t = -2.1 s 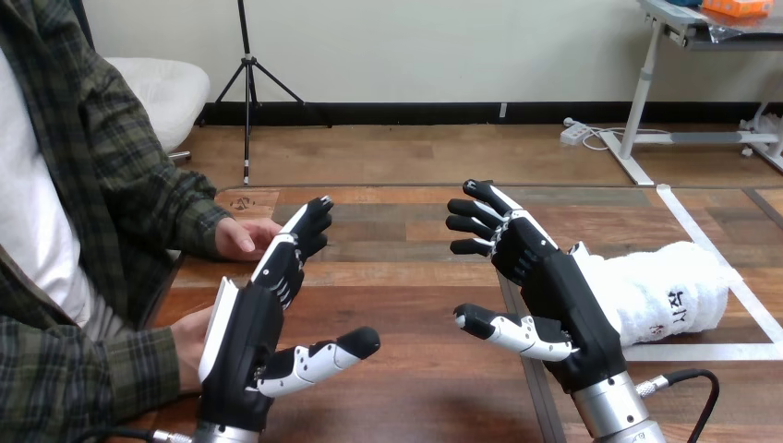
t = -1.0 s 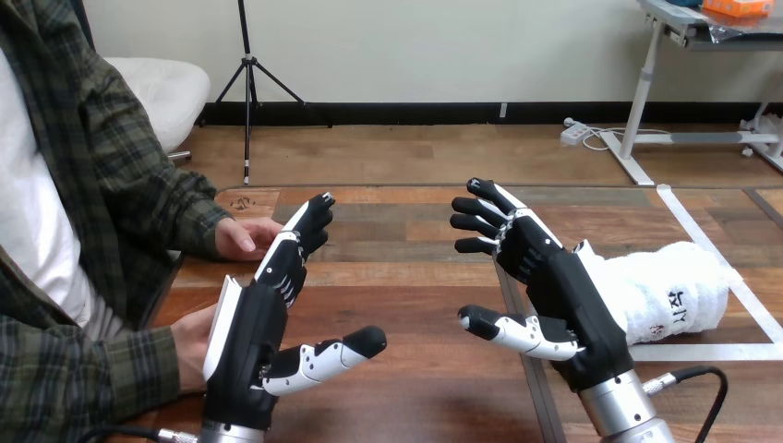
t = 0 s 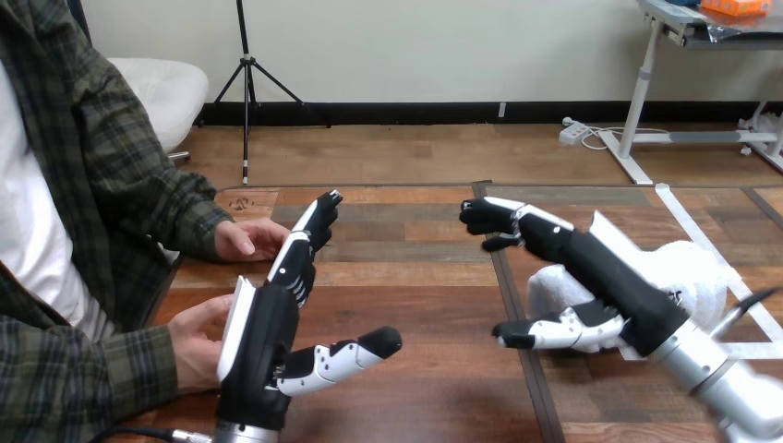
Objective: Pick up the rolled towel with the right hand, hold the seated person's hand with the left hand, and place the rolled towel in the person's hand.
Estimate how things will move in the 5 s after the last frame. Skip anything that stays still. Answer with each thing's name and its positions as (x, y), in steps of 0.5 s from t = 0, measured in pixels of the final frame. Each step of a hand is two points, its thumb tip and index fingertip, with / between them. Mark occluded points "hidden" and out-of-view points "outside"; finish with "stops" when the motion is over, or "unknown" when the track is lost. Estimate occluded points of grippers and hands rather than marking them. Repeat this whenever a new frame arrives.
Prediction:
left robot hand: (396, 338)/(338, 193) (400, 339)/(339, 194) (404, 340)/(341, 194) (407, 341)/(343, 196) (406, 344)/(344, 202) (406, 351)/(344, 206) (412, 360)/(351, 209) (409, 373)/(346, 211) (404, 386)/(338, 212) (399, 398)/(329, 215) (402, 407)/(330, 214)
right robot hand: (495, 333)/(462, 207) (522, 334)/(482, 206) (549, 335)/(502, 206) (578, 337)/(524, 206) (617, 340)/(558, 210) (637, 332)/(582, 207) (646, 326)/(599, 206) (633, 326)/(594, 210) (614, 328)/(584, 216) (590, 342)/(571, 232) (573, 358)/(563, 248)
human hand on the right: (251, 252)/(284, 263) (250, 252)/(283, 264) (249, 252)/(283, 264) (248, 252)/(282, 265) (245, 254)/(279, 267) (248, 260)/(279, 271) (252, 265)/(279, 278) stops

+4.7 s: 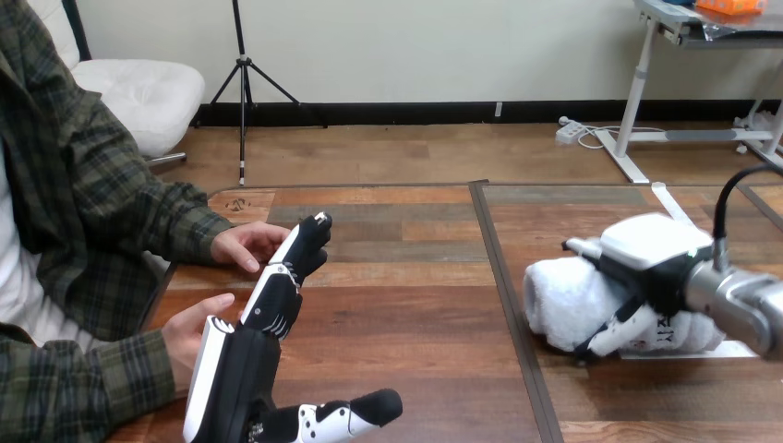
rolled white towel: (621, 305) (620, 306) (619, 306) (613, 310) (605, 318) (596, 326) (587, 332) (560, 324) (519, 303) (493, 289) (478, 269)
left robot hand: (398, 401)/(325, 217) (405, 410)/(333, 213) (404, 422)/(331, 205) (399, 437)/(328, 217) (396, 441)/(322, 225) (396, 440)/(321, 223) (396, 434)/(324, 223) (396, 430)/(324, 225) (395, 425)/(325, 225) (389, 418)/(319, 225) (380, 410)/(311, 223)
right robot hand: (577, 355)/(564, 245) (570, 360)/(562, 250) (567, 361)/(559, 252) (560, 364)/(554, 260) (552, 368)/(553, 270) (542, 370)/(549, 275) (530, 370)/(541, 277) (502, 349)/(526, 262) (469, 312)/(504, 240) (458, 283)/(487, 231) (452, 256)/(477, 217)

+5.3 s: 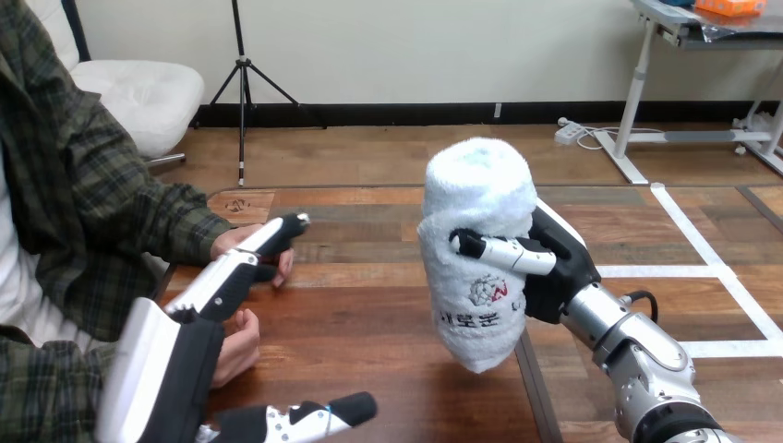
rolled white towel: (477, 252) (475, 250) (475, 256) (475, 262) (480, 256) (494, 241) (513, 234) (529, 234) (542, 234) (560, 228) (587, 221)
left robot hand: (372, 404)/(306, 219) (314, 389)/(246, 203) (239, 374)/(171, 188) (192, 381)/(144, 204) (161, 389)/(138, 224) (149, 409)/(153, 259) (152, 426)/(166, 300) (157, 437)/(176, 320) (158, 435)/(179, 323) (161, 424)/(181, 310) (167, 405)/(185, 298)
right robot hand: (454, 241)/(477, 202) (450, 240)/(475, 199) (450, 246)/(475, 204) (453, 255)/(475, 210) (458, 255)/(478, 207) (473, 248)/(485, 192) (499, 241)/(498, 178) (521, 242)/(509, 172) (540, 246)/(518, 165) (565, 250)/(526, 153) (598, 256)/(551, 132)
human hand on the left: (232, 296)/(243, 312) (232, 296)/(245, 312) (236, 295)/(247, 311) (236, 295)/(247, 311) (235, 295)/(247, 310) (237, 296)/(248, 311) (240, 296)/(249, 311) (246, 297)/(252, 311) (257, 303)/(258, 312) (267, 306)/(270, 311) (269, 290)/(273, 288)

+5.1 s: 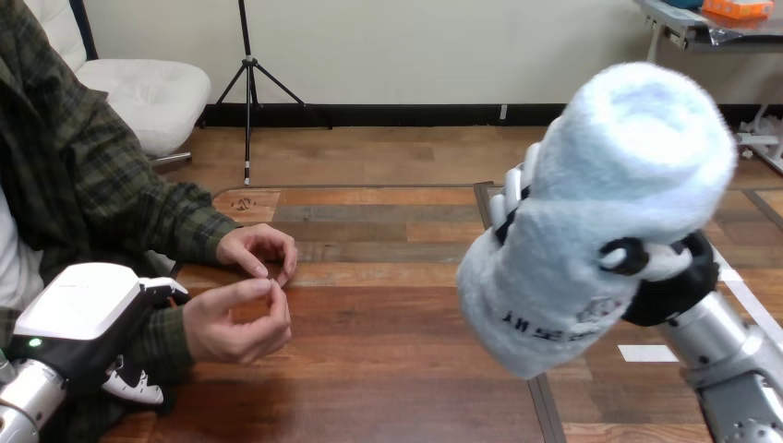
rolled white towel: (593, 219) (621, 207) (627, 205) (633, 203) (631, 204) (610, 215) (561, 233) (506, 252) (451, 271) (428, 281) (412, 287)
left robot hand: (169, 400)/(186, 296) (170, 395)/(187, 294) (171, 385)/(178, 293) (172, 375)/(168, 293) (176, 370)/(167, 290) (183, 367)/(172, 287) (198, 355)/(182, 273) (214, 341)/(195, 257) (230, 327)/(207, 241) (258, 323)/(235, 236) (289, 322)/(266, 234)
right robot hand: (604, 257)/(557, 127) (651, 247)/(590, 105) (662, 245)/(598, 102) (673, 243)/(606, 99) (663, 245)/(602, 101) (611, 260)/(564, 132) (549, 276)/(521, 161) (488, 292)/(479, 189) (427, 308)/(437, 216) (405, 314)/(417, 223) (394, 319)/(404, 226)
human hand on the left: (269, 285)/(273, 283) (254, 286)/(266, 280) (246, 288)/(261, 280) (237, 290)/(257, 279) (236, 289)/(257, 277) (237, 288)/(259, 276) (243, 271)/(279, 278) (250, 249)/(303, 281) (257, 228)/(327, 284) (301, 210)/(366, 296) (354, 193)/(409, 310)

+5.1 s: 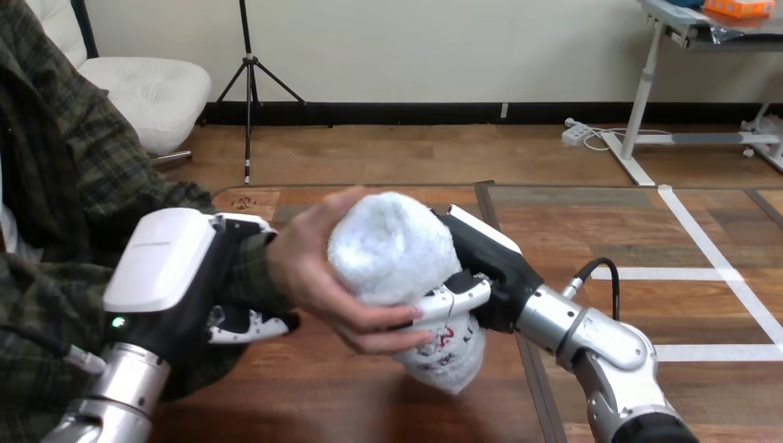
rolled white towel: (409, 289) (416, 277) (419, 269) (421, 265) (422, 262) (420, 262) (420, 264) (414, 265) (411, 261) (410, 258) (408, 255)
left robot hand: (295, 322)/(273, 234) (308, 326)/(283, 235) (318, 326)/(291, 232) (325, 322)/(296, 227) (332, 320)/(301, 223) (334, 320)/(304, 223) (334, 323)/(304, 224) (333, 327)/(306, 224) (337, 328)/(311, 205) (339, 328)/(306, 185) (338, 330)/(294, 171)
right robot hand: (391, 319)/(401, 226) (391, 298)/(410, 217) (394, 286)/(414, 211) (398, 281)/(416, 208) (401, 278)/(417, 206) (401, 277)/(415, 206) (398, 285)/(415, 207) (389, 293)/(405, 203) (385, 280)/(391, 187) (391, 264)/(383, 170) (401, 252)/(379, 156)
human hand on the left: (365, 190)/(417, 313) (370, 170)/(428, 265) (371, 162)/(432, 234) (370, 164)/(432, 214) (369, 165)/(431, 198) (368, 164)/(428, 197) (366, 166)/(432, 196) (361, 168)/(422, 195) (351, 163)/(405, 186) (341, 159)/(394, 177) (332, 159)/(384, 173)

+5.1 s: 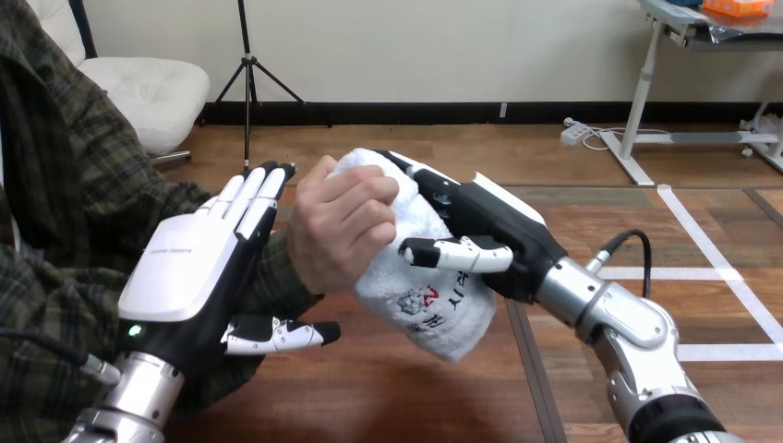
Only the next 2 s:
rolled white towel: (407, 255) (400, 256) (376, 248) (336, 239) (298, 225)
left robot hand: (338, 330)/(291, 168) (335, 331)/(281, 168) (328, 330)/(264, 161) (339, 321)/(232, 119) (330, 335)/(204, 98)
right robot hand: (403, 250)/(378, 153) (420, 256)/(392, 166) (441, 260)/(408, 168) (462, 270)/(429, 160) (480, 289)/(445, 174)
human hand on the left: (330, 159)/(382, 173) (321, 165)/(373, 178) (300, 169)/(354, 183) (270, 185)/(332, 210) (272, 214)/(317, 233)

